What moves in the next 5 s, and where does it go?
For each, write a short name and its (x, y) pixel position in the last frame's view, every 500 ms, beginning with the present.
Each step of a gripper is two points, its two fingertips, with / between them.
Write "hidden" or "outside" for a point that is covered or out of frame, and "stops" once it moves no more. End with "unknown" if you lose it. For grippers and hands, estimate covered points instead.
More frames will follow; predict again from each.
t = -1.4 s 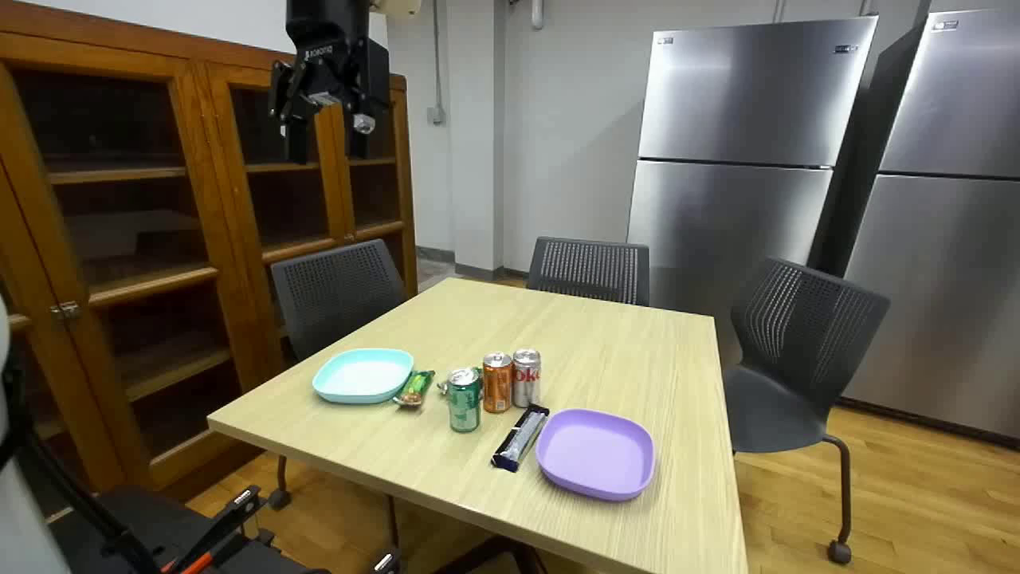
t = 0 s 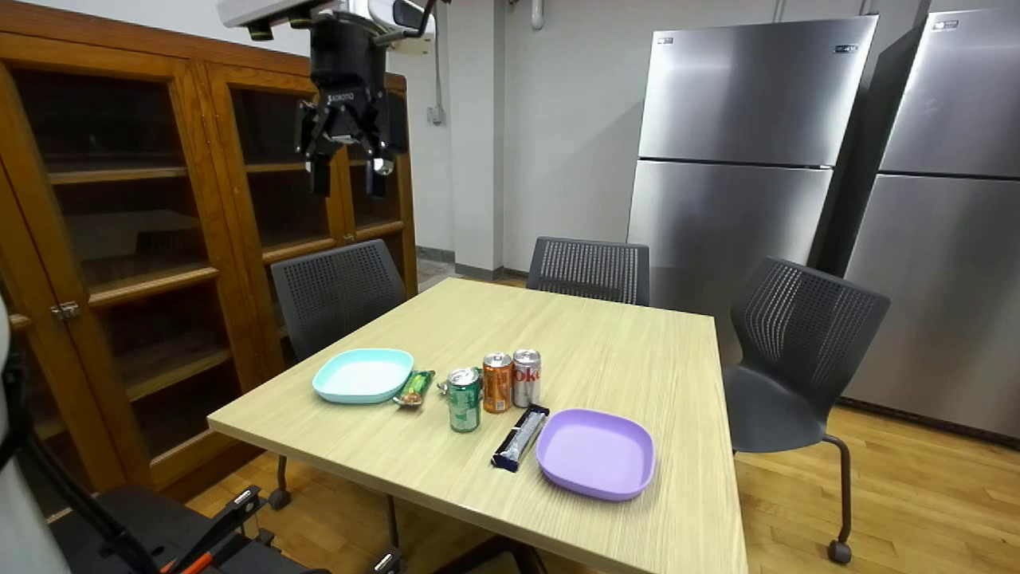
gripper: (380, 198)/(324, 197) (401, 238)/(351, 233) (417, 280)/(372, 270) (432, 310)/(394, 297) (446, 327)/(413, 313) (449, 332)/(418, 319) (452, 342)/(421, 328) (458, 357)/(429, 342) (465, 369)/(436, 353) (469, 377)/(442, 362) (475, 383)/(448, 368)

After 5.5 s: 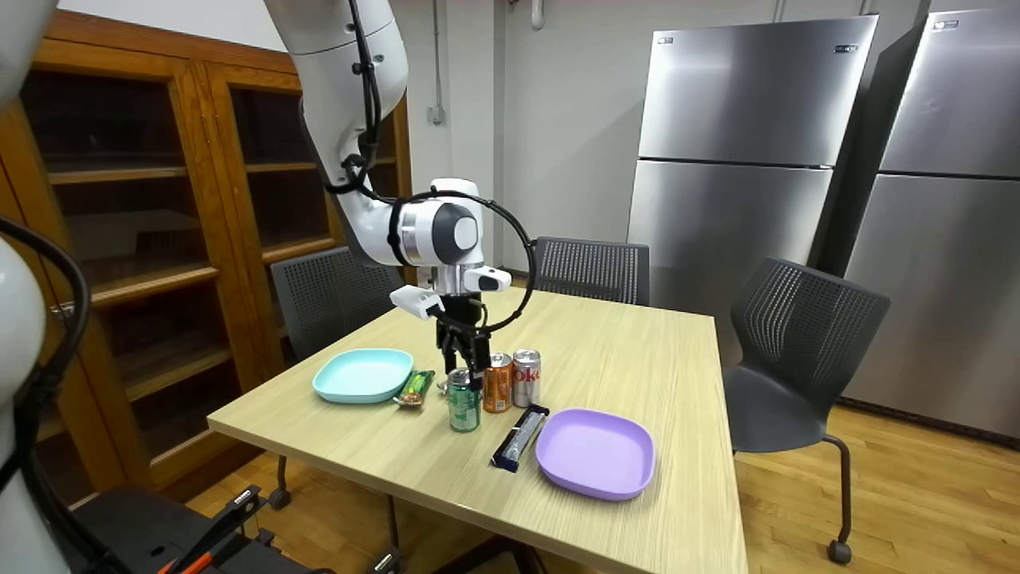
green soda can: (464, 400) (471, 392) (479, 383) (489, 375) (530, 376) (567, 389) (600, 407) (617, 419) stops
gripper: (477, 389)/(451, 375) (476, 392)/(460, 382) (478, 392)/(462, 383) (499, 368)/(484, 357) (539, 372)/(528, 359) (575, 386)/(569, 369) (608, 408)/(607, 390) (623, 421)/(625, 403) (629, 417)/(632, 395) (621, 386)/(623, 361) (592, 362)/(591, 339)

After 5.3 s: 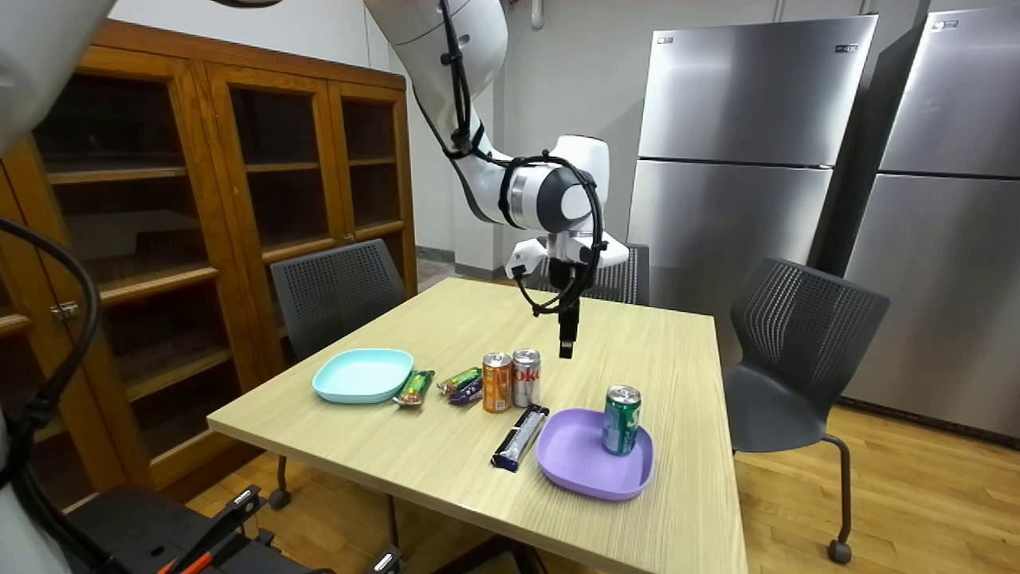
orange soda can: (497, 383) (497, 383) (497, 383) (497, 383) (497, 384) (497, 384) (496, 386) (494, 387) (505, 387) (528, 394) (551, 400)
gripper: (569, 359)/(566, 336) (531, 355)/(524, 334) (507, 359)/(498, 338) (500, 364)/(490, 344) (498, 375)/(488, 354) (500, 382)/(492, 364) (499, 382)/(494, 368) (496, 386)/(490, 372) (503, 381)/(497, 366) (528, 387)/(523, 371) (553, 399)/(549, 381)

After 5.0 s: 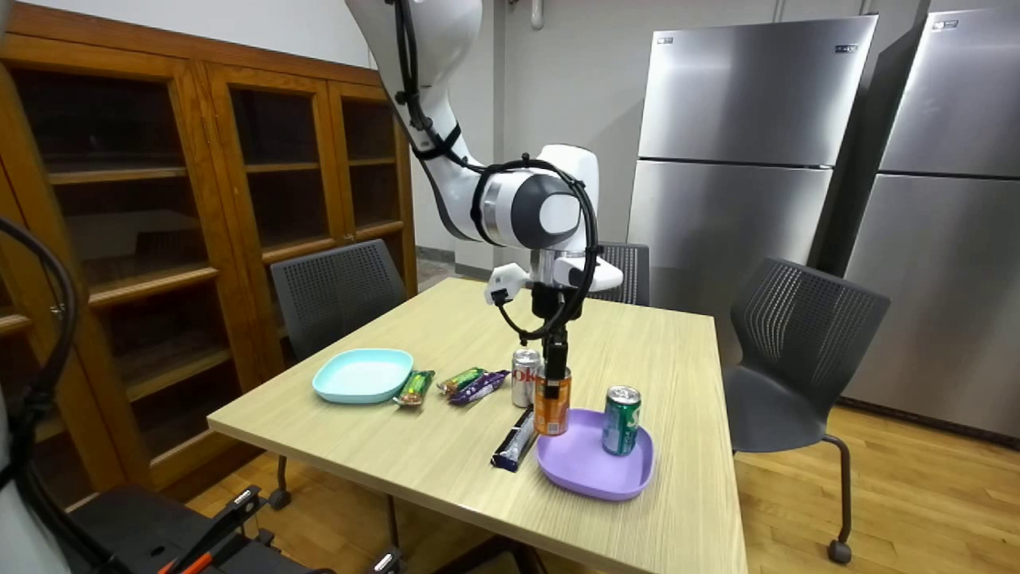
orange soda can: (551, 400) (566, 408) (579, 416) stops
gripper: (553, 399)/(549, 381) (570, 406)/(566, 388) (580, 414)/(575, 397) (586, 410)/(580, 390) (581, 381)/(574, 357) (555, 358)/(547, 335) (528, 358)/(521, 335) (519, 370)/(512, 348) (523, 376)/(516, 354) (525, 377)/(521, 362) (521, 368)/(516, 353)

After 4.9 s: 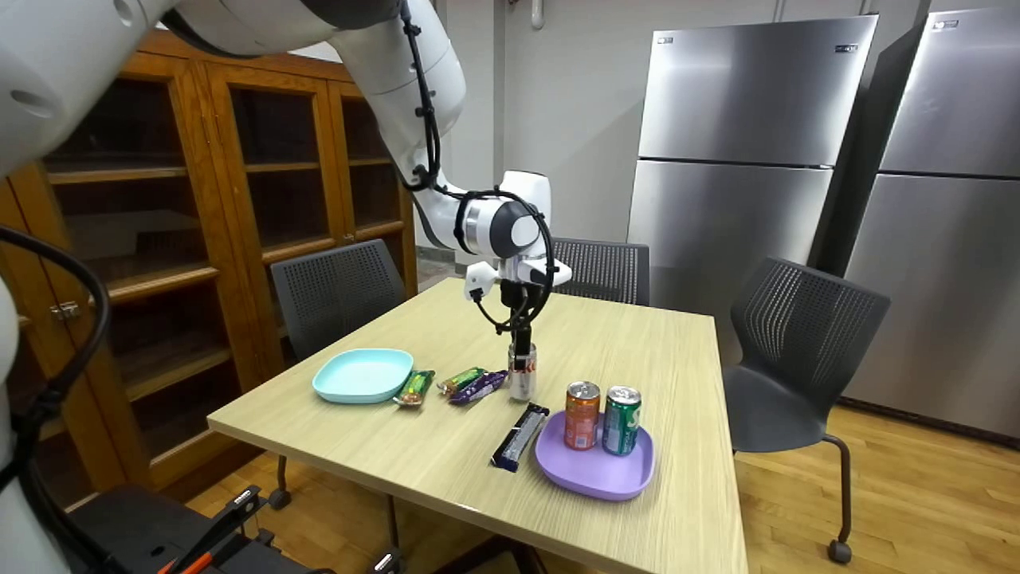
silver Diet Coke can: (523, 371) (518, 364) (517, 379) (523, 401) (551, 419) (577, 435) (598, 446) (610, 452) stops
gripper: (521, 370)/(517, 355) (516, 359)/(511, 345) (514, 375)/(510, 359) (517, 397)/(517, 381) (547, 415)/(547, 397) (573, 430)/(571, 412) (595, 441)/(594, 422) (607, 446)/(605, 427) stops

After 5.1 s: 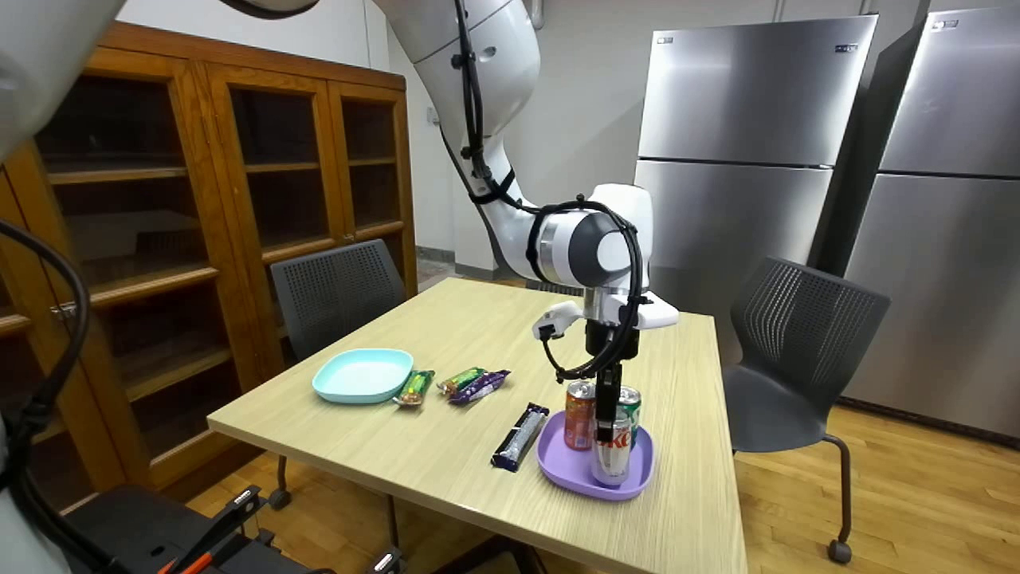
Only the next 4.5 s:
gripper: (607, 443)/(607, 424) (606, 442)/(606, 424) (607, 443)/(607, 421) (610, 436)/(610, 409) (608, 424)/(605, 397) (598, 400)/(590, 374) (568, 379)/(558, 355) (523, 368)/(511, 347) (498, 376)/(485, 357) (490, 389)/(477, 370)

